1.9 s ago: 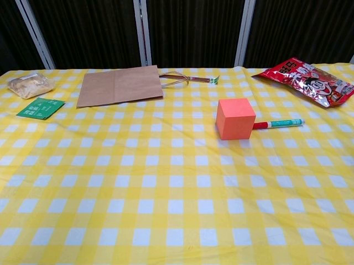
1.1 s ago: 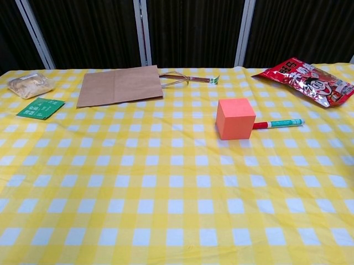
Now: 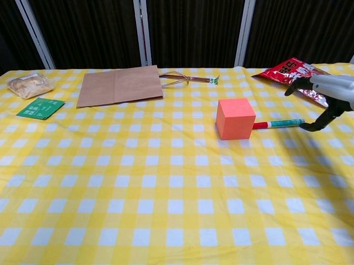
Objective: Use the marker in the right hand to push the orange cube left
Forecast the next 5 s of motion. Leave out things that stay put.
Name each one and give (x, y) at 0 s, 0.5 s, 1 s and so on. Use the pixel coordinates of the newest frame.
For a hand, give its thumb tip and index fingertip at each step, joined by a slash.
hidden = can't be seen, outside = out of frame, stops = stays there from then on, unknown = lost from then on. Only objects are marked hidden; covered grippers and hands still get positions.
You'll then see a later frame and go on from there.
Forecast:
orange cube: (236, 119) (236, 119) (236, 119) (236, 119) (235, 119) (233, 118) (233, 118) (233, 118) (212, 120) (202, 124) (202, 124)
marker with red cap: (278, 124) (278, 124) (278, 124) (278, 127) (279, 128) (281, 110) (289, 102) (284, 109) (255, 112) (249, 116) (253, 118)
five-fingered robot hand: (301, 126)/(286, 94) (288, 125)/(277, 103) (283, 132)/(273, 113) (284, 133)/(280, 121) (279, 131)/(279, 123) (282, 114)/(283, 106) (291, 107)/(291, 98) (286, 113)/(285, 105) (258, 115)/(257, 108) (253, 120)/(252, 112) (256, 122)/(255, 114)

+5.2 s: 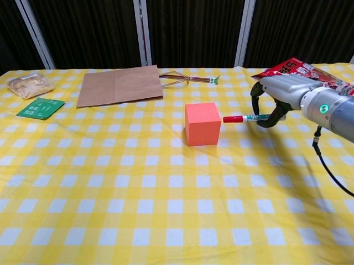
orange cube: (202, 124) (183, 125) (164, 128) (166, 128) (166, 128) (161, 128) (148, 129) (130, 133) (117, 138) stops
marker with red cap: (254, 118) (228, 119) (211, 124) (224, 125) (227, 128) (217, 126) (197, 126) (178, 128) (171, 132) (200, 124) (255, 119)
five-fingered robot hand: (258, 123)/(257, 114) (232, 124)/(231, 116) (215, 128)/(214, 119) (227, 130)/(227, 121) (230, 132)/(230, 123) (219, 131)/(221, 122) (200, 131)/(202, 122) (181, 134)/(184, 125) (174, 138)/(176, 129) (203, 129)/(204, 120) (258, 124)/(258, 115)

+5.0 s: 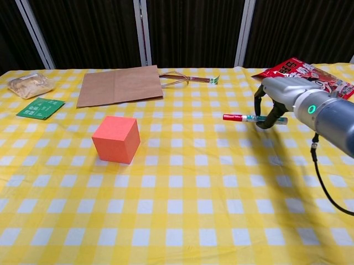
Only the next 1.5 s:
marker with red cap: (255, 119) (280, 126) (286, 132) (288, 133)
five-fingered robot hand: (258, 124)/(258, 115) (283, 130)/(283, 122) (299, 132)/(289, 112) (321, 120)/(303, 91)

